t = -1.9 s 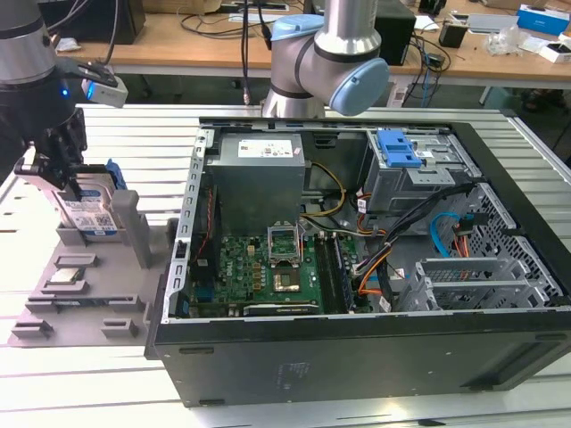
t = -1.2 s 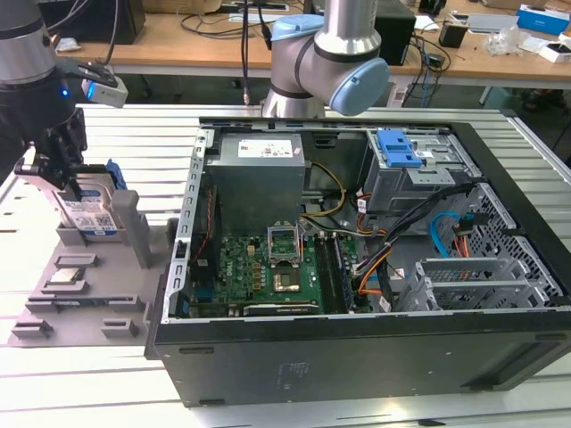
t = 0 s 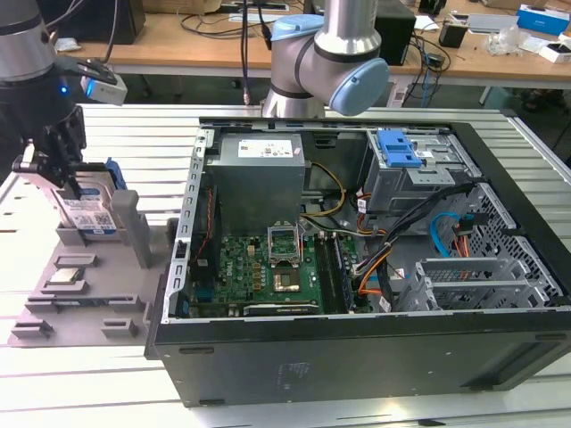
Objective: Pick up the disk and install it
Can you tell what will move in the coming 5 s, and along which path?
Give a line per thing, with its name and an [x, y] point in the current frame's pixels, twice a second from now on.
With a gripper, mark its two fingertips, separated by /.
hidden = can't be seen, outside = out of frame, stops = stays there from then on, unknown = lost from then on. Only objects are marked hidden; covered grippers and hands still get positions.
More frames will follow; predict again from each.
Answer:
hard disk in blue caddy: [88, 202] [81, 187] [75, 173] [70, 161] [66, 151] [63, 136] [56, 114] [50, 93] [43, 73] [37, 56] [31, 39]
robot gripper: [70, 198]/[75, 187] [63, 181]/[68, 171] [56, 166]/[62, 156] [52, 153]/[57, 143] [48, 142]/[54, 132] [43, 126]/[48, 117] [34, 102]/[40, 93] [26, 79]/[32, 70] [20, 65]/[28, 57] outside outside

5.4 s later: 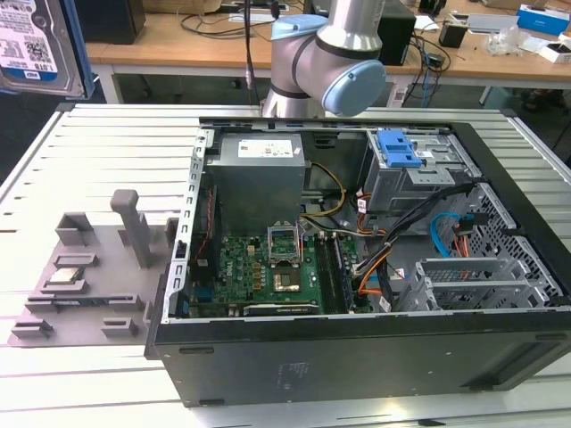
hard disk in blue caddy: [27, 26] [24, 18] [20, 10] [17, 2] [19, 2] [24, 2] [32, 8] [40, 14] [47, 21] [54, 27] [60, 31]

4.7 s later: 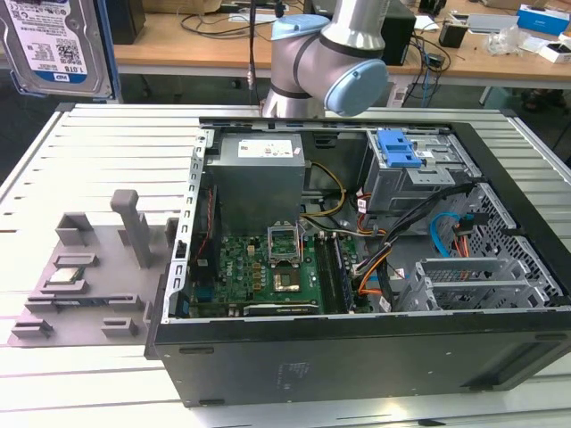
hard disk in blue caddy: [56, 29] [62, 32] [73, 35] [91, 37] [109, 38] [127, 40] [143, 41] [155, 42] [167, 42] [181, 43] [197, 43]
robot gripper: [27, 3]/[35, 0] [33, 7]/[41, 2] [46, 10]/[54, 3] [67, 12]/[74, 5] [88, 13]/[94, 7] [110, 15]/[115, 8] [129, 17]/[134, 10] [142, 17]/[146, 10] [154, 18]/[158, 11] [169, 19]/[172, 12] [186, 20]/[189, 13]

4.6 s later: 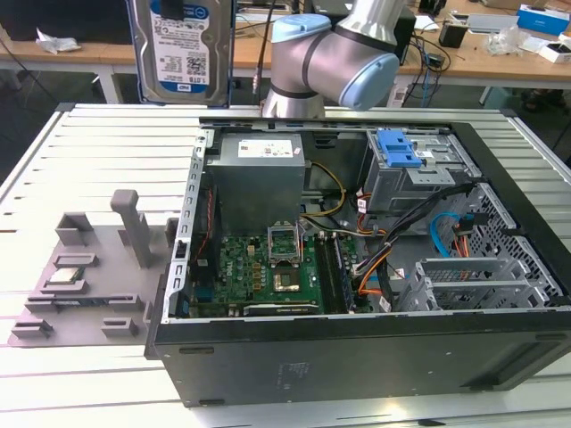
hard disk in blue caddy: [184, 43] [201, 43] [217, 44] [234, 44] [251, 45] [264, 45] [278, 46] [293, 47] [308, 47] [314, 49] [317, 51]
robot gripper: [172, 20]/[175, 12] [190, 20]/[192, 13] [208, 21]/[209, 14] [226, 22]/[227, 15] [244, 22]/[244, 15] [258, 23]/[258, 16] [274, 24]/[273, 16] [290, 24]/[289, 17] [307, 25]/[305, 18] [314, 26]/[312, 19] [316, 28]/[314, 21]

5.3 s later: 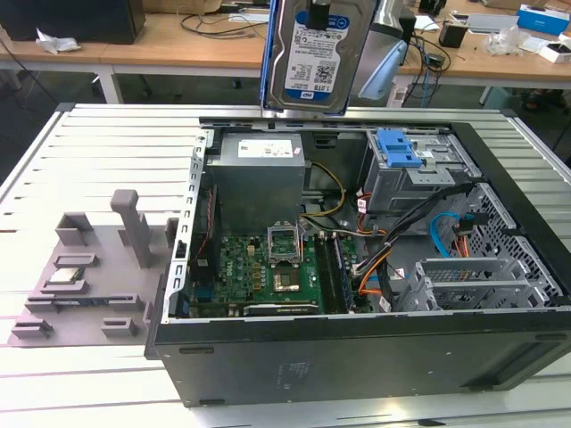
hard disk in blue caddy: [318, 52] [319, 56] [321, 60] [322, 64] [323, 68] [325, 72] [326, 75] [327, 79] [328, 82] [330, 86] [331, 90]
robot gripper: [317, 29]/[315, 22] [318, 34]/[316, 26] [319, 38]/[317, 30] [320, 43]/[319, 35] [322, 48]/[320, 40] [323, 52]/[321, 44] [324, 56]/[322, 48] [325, 60]/[323, 52] [326, 64]/[324, 55] [328, 69]/[325, 60] [329, 74]/[327, 64]

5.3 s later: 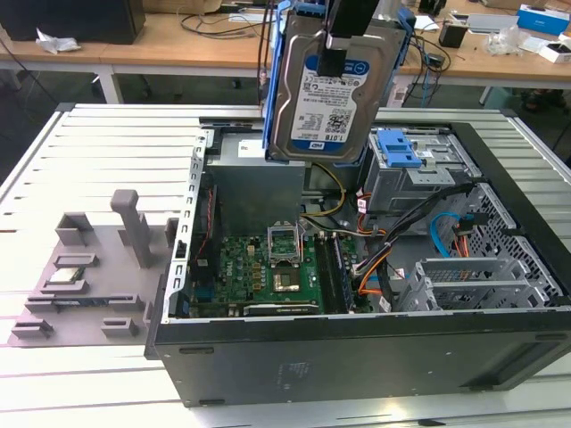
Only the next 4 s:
hard disk in blue caddy: [332, 92] [333, 97] [335, 103] [336, 108] [338, 113] [340, 119] [341, 124] [343, 128] [344, 133]
robot gripper: [330, 77]/[327, 67] [332, 83]/[329, 73] [333, 89]/[331, 79] [335, 95]/[332, 84] [337, 101]/[334, 90] [338, 107]/[335, 96] [340, 113]/[337, 101] [342, 118]/[339, 106] [344, 122]/[340, 111]

